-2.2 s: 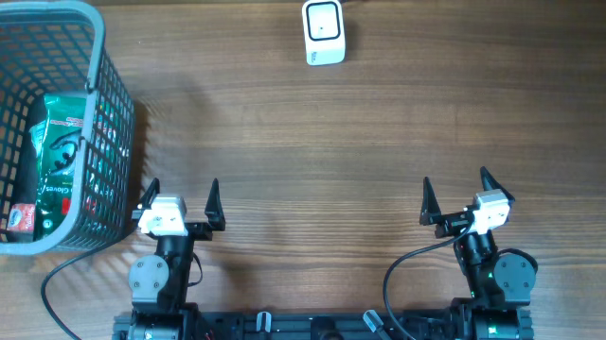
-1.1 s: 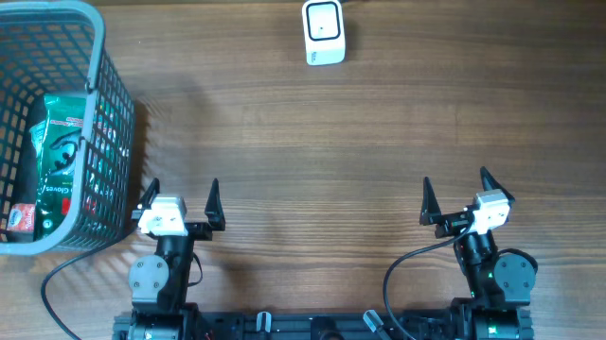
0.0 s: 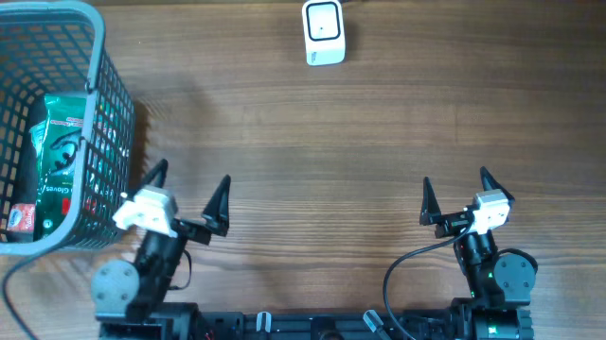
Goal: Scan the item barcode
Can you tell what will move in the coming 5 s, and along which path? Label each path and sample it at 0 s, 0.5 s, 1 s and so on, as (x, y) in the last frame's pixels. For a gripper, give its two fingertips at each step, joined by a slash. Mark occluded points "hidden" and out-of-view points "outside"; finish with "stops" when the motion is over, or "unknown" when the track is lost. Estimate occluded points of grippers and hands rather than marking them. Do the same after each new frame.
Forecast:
green gloves package: (60, 165) (60, 165) (60, 165) (60, 165) (61, 165) (65, 162) (49, 120) (118, 83) (262, 119) (286, 158) (280, 158)
robot's left gripper: (172, 161)/(225, 175) (149, 110)/(208, 112) outside outside/(16, 101) (41, 153)/(70, 121) (90, 144)/(96, 140) (52, 100)/(52, 100) (114, 5)/(114, 5) (299, 102)/(299, 102) (309, 127)/(310, 127) (312, 133)/(314, 134)

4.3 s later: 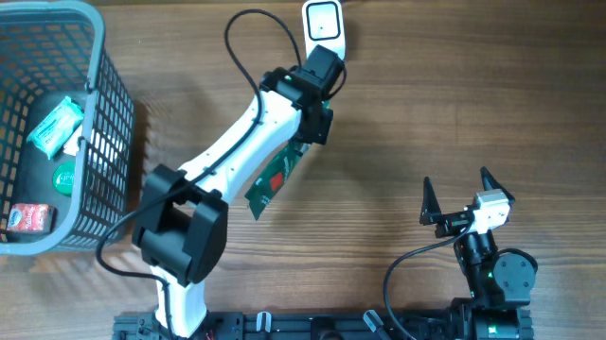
green gloves package: (289, 159) (282, 158) (276, 157) (271, 157) stops
small jar with green lid: (68, 178) (68, 178) (68, 178) (68, 178) (68, 178) hidden hidden (28, 100) (259, 65) (337, 149) (337, 149)
robot's left gripper: (308, 131)/(308, 131) (310, 126)/(310, 126) (289, 133)/(329, 146) (128, 61)/(188, 36) (27, 174)/(38, 119) (78, 199)/(91, 154) (91, 202)/(100, 176) (20, 117)/(31, 81) (292, 88)/(322, 77) (324, 160)/(361, 156) (290, 92)/(345, 81)

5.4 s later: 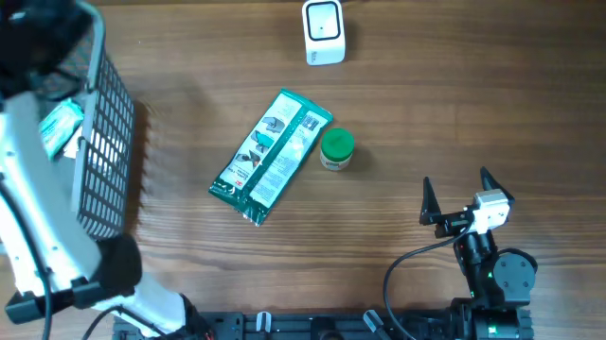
white packet: (90, 148) (90, 148) (90, 148) (90, 148) (160, 138) (247, 126) (301, 149) (303, 195) stops
robot's left gripper: (29, 72)/(66, 16) (54, 143)/(78, 98) (103, 168)/(123, 130) (111, 163)/(122, 142) (56, 119)/(63, 100) (167, 77)/(183, 62) (294, 172)/(313, 174) (285, 193)/(321, 217) (75, 68)/(129, 29) (39, 130)/(26, 78) (72, 137)/(59, 94)

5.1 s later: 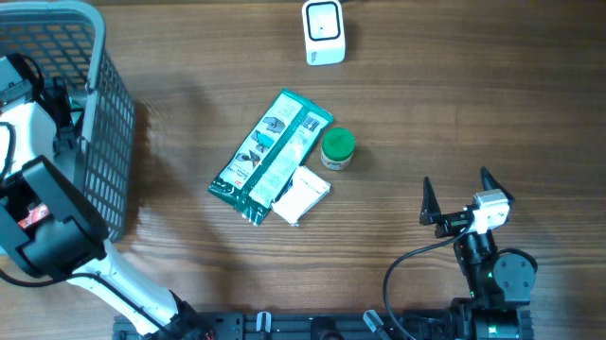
teal wipes packet: (56, 127) (56, 124) (34, 40) (333, 55) (395, 147) (379, 177) stops
robot's left gripper: (72, 136)/(59, 93) (71, 123)/(71, 123) outside (357, 75)/(358, 75) (390, 157)/(398, 156) (389, 161)/(406, 160) (213, 79)/(261, 55) (3, 171)/(1, 113) (44, 228)/(56, 186) (45, 239)/(50, 198) (48, 224)/(49, 210)

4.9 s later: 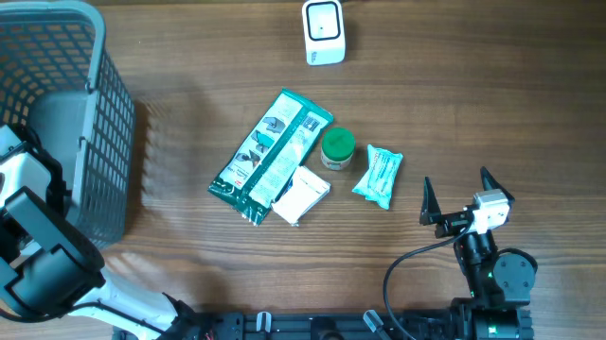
green gloves package: (271, 157) (271, 157) (271, 157) (271, 157) (259, 145) stops
white packet: (301, 195) (301, 195) (301, 195) (301, 195) hidden (285, 187) stops
small red packet: hidden hidden (283, 132) (347, 184) (338, 191) stops
robot's left gripper: (48, 224)/(49, 210) (66, 160)/(64, 145) (182, 115)/(190, 104) (334, 194)/(348, 197) (313, 195)/(355, 205) (288, 137)/(341, 150) (160, 77)/(221, 55) (14, 52)/(68, 5) outside outside/(40, 301) outside
robot's right gripper: (427, 178)/(479, 169) (427, 178)/(479, 169) (427, 178)/(479, 169) (427, 178)/(479, 169) (427, 178)/(479, 169) (427, 178)/(479, 169) (427, 178)/(479, 169) (427, 178)/(479, 169) (406, 191)/(449, 168) (387, 220)/(388, 213) (399, 228)/(418, 237)

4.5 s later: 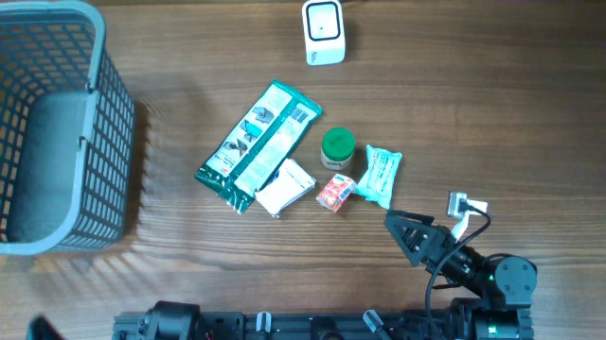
robot's left gripper: outside/(40, 301) outside outside (95, 198)/(171, 207) (180, 186)/(229, 196) (178, 198)/(221, 193) stops
robot's right gripper: (387, 220)/(388, 213) (399, 228)/(418, 237) (429, 159)/(471, 183) (332, 121)/(375, 139) (339, 117)/(365, 160) (324, 121)/(344, 162) (324, 139)/(343, 168) (315, 139)/(350, 145) (329, 117)/(379, 124) (329, 100)/(380, 110) (316, 121)/(360, 133)

